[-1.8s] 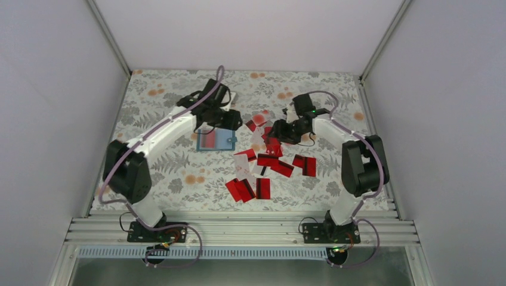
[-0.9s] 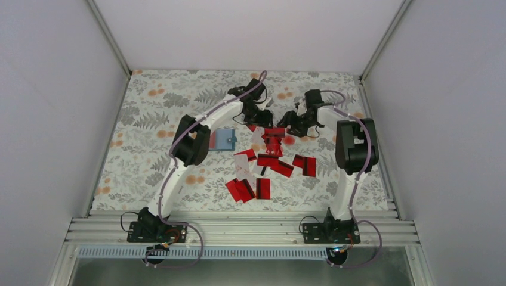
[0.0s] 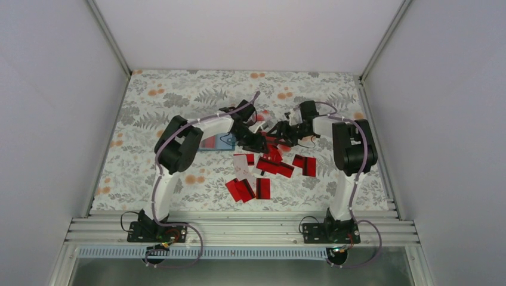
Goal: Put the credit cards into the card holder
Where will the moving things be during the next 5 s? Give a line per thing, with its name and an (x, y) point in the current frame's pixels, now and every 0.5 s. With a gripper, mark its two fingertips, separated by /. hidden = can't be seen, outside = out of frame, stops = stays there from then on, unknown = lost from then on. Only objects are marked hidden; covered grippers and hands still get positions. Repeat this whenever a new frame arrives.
red card with black stripe: (271, 140) (268, 142) (265, 144) (264, 149) (261, 150) (258, 152) (254, 154) stops
robot's left gripper: (260, 152)/(268, 153) (251, 152)/(260, 154) (251, 151)/(260, 151) (257, 148)/(265, 147) (251, 148)/(260, 146) (249, 145)/(257, 142) (250, 141)/(258, 138) (249, 141)/(257, 139) (244, 138)/(253, 137) stops
robot's right gripper: (267, 135)/(274, 141) (267, 140)/(276, 146) (263, 128)/(271, 133) (264, 142)/(272, 146) (261, 141)/(268, 146) (257, 143)/(265, 148) (254, 144)/(261, 149) (253, 144)/(260, 150) (252, 144)/(259, 150) (253, 141)/(261, 146) (254, 140)/(261, 145)

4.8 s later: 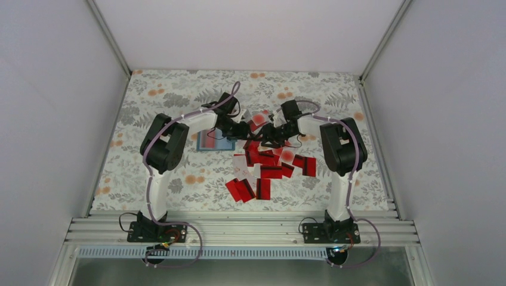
robot's left gripper: (244, 138)/(253, 139) (245, 139)/(254, 138) (248, 140)/(255, 139) (250, 142)/(259, 141) (247, 142)/(262, 145) (247, 141)/(264, 146) (248, 141)/(265, 146) (250, 142)/(265, 146) (245, 143)/(260, 145) stops
robot's right gripper: (254, 140)/(262, 145) (254, 139)/(260, 145) (250, 136)/(255, 142) (255, 138)/(262, 143) (270, 136)/(278, 141) (276, 146)/(285, 150) (278, 154)/(287, 158) (279, 154)/(287, 158) (279, 154)/(287, 158) (279, 152)/(287, 156) (277, 146)/(285, 150)

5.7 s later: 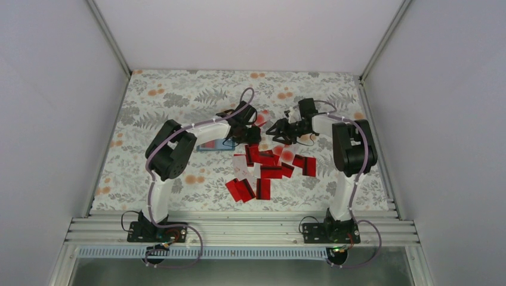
red card with black stripe: hidden hidden (254, 127) (254, 128) (253, 126) (248, 123) (240, 121) (237, 120) (219, 127) (207, 135) (209, 136)
robot's left gripper: (250, 140)/(260, 140) (250, 140)/(260, 140) (251, 141)/(261, 141) (244, 141)/(261, 143) (231, 124)/(246, 124) (232, 123)/(239, 123) (234, 123)/(237, 122) (234, 123)/(234, 123) (217, 129)/(217, 129) (204, 138)/(205, 138) (207, 140)/(207, 140)
robot's right gripper: (266, 133)/(273, 139) (255, 131)/(261, 137) (254, 137)/(255, 138) (253, 138)/(254, 139) (251, 127)/(252, 128) (246, 121)/(246, 121) (237, 119)/(237, 119) (235, 118)/(236, 118) (236, 124)/(241, 129) (232, 135)/(239, 139) (228, 139)/(235, 143)

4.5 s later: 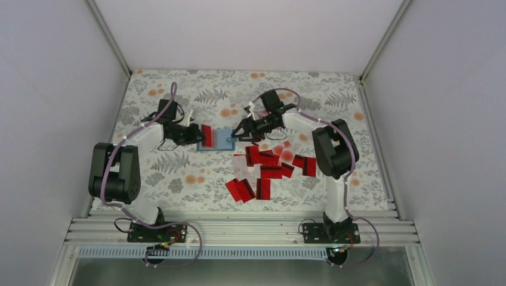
red card with black stripe: (206, 136) (209, 136) (211, 137) (212, 137) (213, 137) (213, 137) (214, 136) (215, 138) (217, 139) (220, 139) (223, 138)
robot's left gripper: (204, 138)/(205, 138) (207, 140)/(207, 140) (210, 138)/(210, 138) (210, 137)/(210, 137) (211, 139)/(212, 138) (212, 138)/(213, 138) (213, 137)/(213, 137) (213, 139)/(214, 139) (216, 143)/(216, 142) (218, 142)/(218, 142) (222, 141)/(222, 141)
robot's right gripper: (232, 136)/(239, 140) (228, 139)/(235, 143) (228, 144)/(234, 148) (229, 143)/(235, 146) (234, 137)/(240, 140) (232, 123)/(237, 126) (234, 133)/(239, 135) stops

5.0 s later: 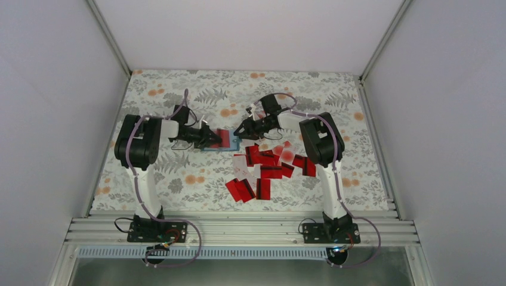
blue card holder: (220, 140) (220, 140) (219, 140) (215, 139) (209, 138) (209, 137) (209, 137) (212, 139) (222, 143) stops
robot's left gripper: (221, 141)/(222, 141) (225, 140)/(226, 140) (223, 141)/(226, 139) (215, 138)/(226, 134) (209, 135)/(225, 132) (204, 129)/(221, 128) (194, 131)/(210, 131) (197, 136)/(210, 137) (204, 144)/(218, 143) (200, 141)/(214, 140) (201, 148)/(212, 147)

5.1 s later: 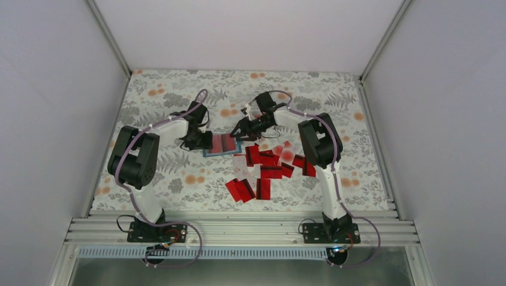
red card with black stripe: (229, 143) (229, 143) (229, 143) (230, 143) (231, 143) (227, 142) (221, 142) (218, 143) (217, 145) (222, 145) (230, 145)
robot's left gripper: (202, 147)/(212, 147) (203, 147)/(212, 147) (203, 147)/(212, 147) (204, 147)/(212, 147) (204, 147)/(213, 147) (206, 147)/(213, 147) (206, 147)/(213, 147) (206, 147)/(214, 147) (207, 143)/(215, 144) (213, 141)/(223, 142) (214, 139)/(224, 140)
robot's right gripper: (230, 136)/(236, 140) (229, 138)/(235, 141) (227, 134)/(234, 137) (231, 138)/(238, 140) (232, 140)/(239, 142) (229, 141)/(236, 144) (225, 139)/(230, 143) (218, 137)/(224, 140) (217, 138)/(222, 141) (223, 145)/(229, 148) (224, 143)/(230, 147)

